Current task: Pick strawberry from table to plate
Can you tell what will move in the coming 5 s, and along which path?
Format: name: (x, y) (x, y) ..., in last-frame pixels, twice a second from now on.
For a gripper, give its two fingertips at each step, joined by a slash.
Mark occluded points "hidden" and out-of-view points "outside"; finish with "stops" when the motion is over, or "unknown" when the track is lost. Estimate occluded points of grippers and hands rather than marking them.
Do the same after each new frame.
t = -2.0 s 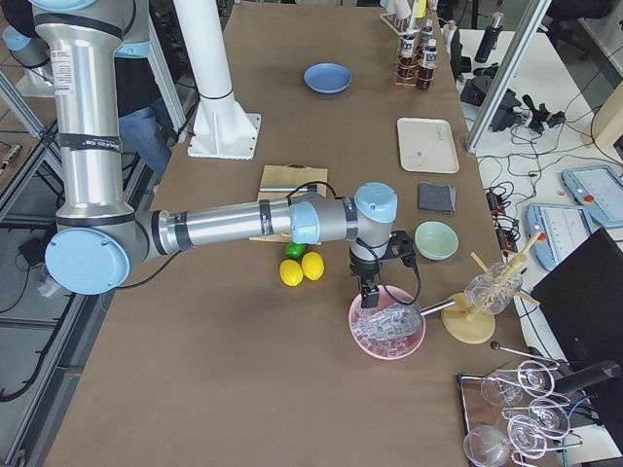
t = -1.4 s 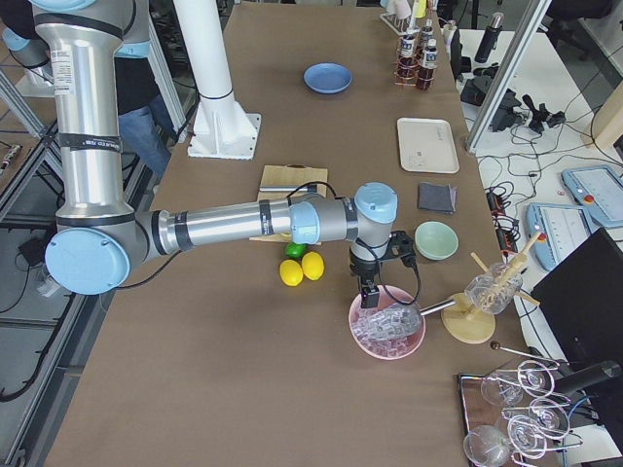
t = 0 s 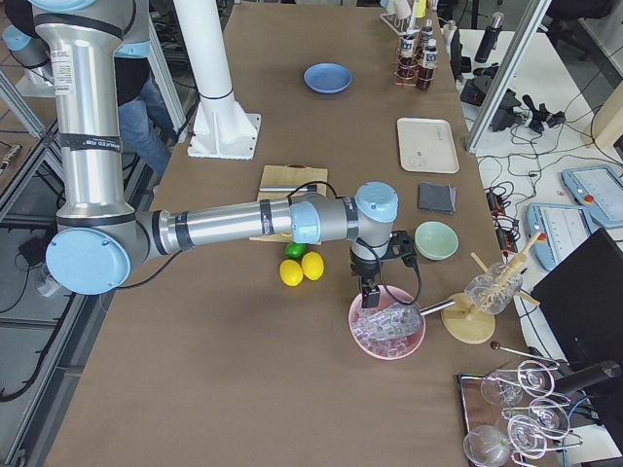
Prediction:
blue plate: (327, 78) (327, 78) (327, 78) (327, 78) (327, 78) (327, 78) (329, 82) (336, 92) (349, 112) (352, 126) (352, 131)
robot's left gripper: outside outside (365, 11)/(358, 16) (353, 38)/(348, 43) (341, 60)/(336, 65) (337, 67)/(333, 71) (335, 73)/(334, 73) (343, 79)/(342, 79) (353, 101)/(353, 101) (356, 115)/(356, 115) (354, 118)/(353, 120)
robot's right gripper: (357, 276)/(366, 305) (370, 260)/(378, 289) (374, 242)/(385, 268) (372, 229)/(381, 255) (369, 223)/(377, 248) stops

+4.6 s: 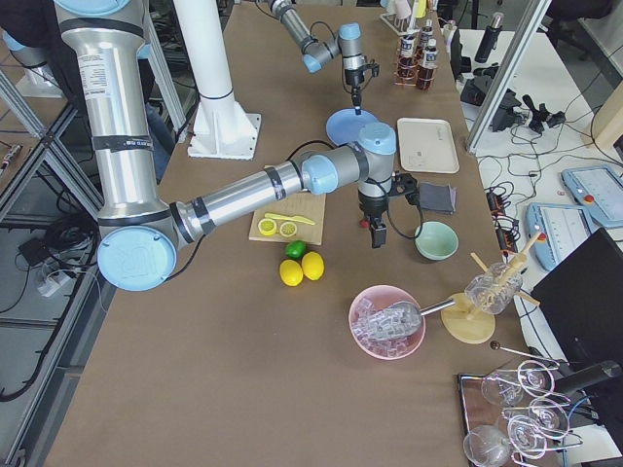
red strawberry: (364, 223) (364, 223) (364, 223) (364, 223) (364, 223) (364, 223) (364, 223) (364, 223) (363, 202) (362, 178) (361, 154)
robot's left gripper: (356, 116)/(356, 116) (354, 117)/(352, 120) (362, 92)/(358, 99) (370, 45)/(363, 53) (365, 13)/(359, 19) stops
robot's right gripper: (368, 222)/(376, 246) (368, 220)/(376, 244) (370, 200)/(376, 222) (367, 189)/(370, 209) (372, 196)/(375, 216) (372, 205)/(373, 223) (368, 210)/(369, 226) (366, 213)/(367, 226) (365, 212)/(365, 219) (369, 183)/(369, 190) (365, 151)/(364, 157)

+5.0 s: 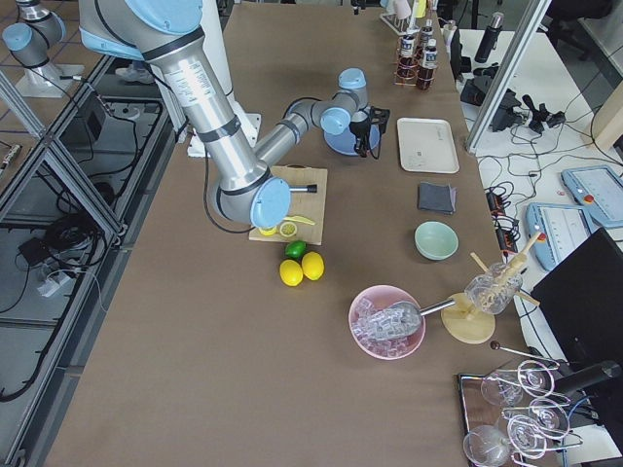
red strawberry: (361, 154) (354, 142) (349, 135) stops
robot's left gripper: (362, 11)/(356, 16) (360, 11)/(353, 16) (355, 11)/(349, 17) (354, 11)/(348, 17) (354, 11)/(348, 17) (355, 10)/(349, 15) (351, 3)/(347, 9) outside/(345, 4) outside outside outside
robot's right gripper: (365, 151)/(364, 157) (355, 134)/(353, 140) (350, 132)/(348, 137) (350, 135)/(348, 140) (352, 134)/(349, 141) (359, 125)/(353, 139) (373, 123)/(368, 138) (383, 136)/(381, 153) (396, 159)/(400, 177) (394, 208)/(400, 233) (370, 268)/(371, 297)

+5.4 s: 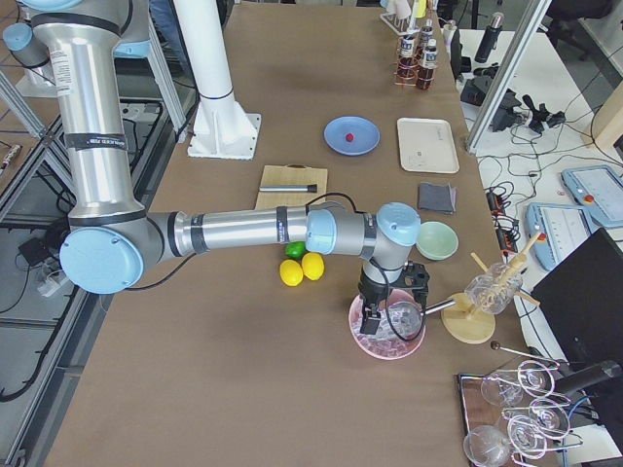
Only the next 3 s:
robot's right gripper: (363, 300)/(364, 332) (361, 319)/(363, 352) stops

